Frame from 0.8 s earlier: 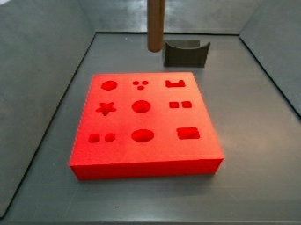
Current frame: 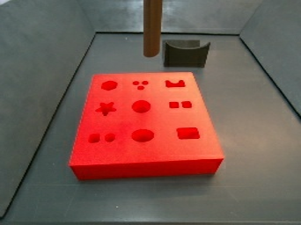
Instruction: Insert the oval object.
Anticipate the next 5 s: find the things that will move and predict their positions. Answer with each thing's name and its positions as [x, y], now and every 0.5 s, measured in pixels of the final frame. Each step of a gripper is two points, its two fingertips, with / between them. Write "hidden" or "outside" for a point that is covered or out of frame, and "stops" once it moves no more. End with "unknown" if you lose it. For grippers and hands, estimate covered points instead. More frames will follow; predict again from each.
brown oval peg: [153, 14] [150, 20] [148, 25] [146, 29] [148, 38] [146, 51] [140, 63] [138, 76] [140, 78] [141, 80] [142, 88]
gripper: outside outside outside [148, 4]/outside [149, 9]/[149, 1] [142, 15]/[143, 5] [137, 28]/[137, 15] [134, 58]/[135, 43] [141, 57]/[141, 43] [138, 60]/[138, 45] [142, 75]/[142, 59]

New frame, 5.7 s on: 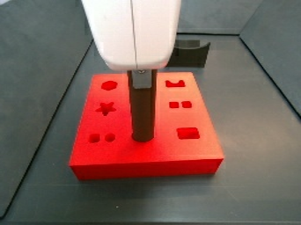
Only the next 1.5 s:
brown oval peg: [142, 101] [140, 110] [138, 119] [137, 126]
gripper: [141, 86]/[141, 70] [140, 92]/[140, 76] [137, 109]/[137, 92] [137, 112]/[137, 95]

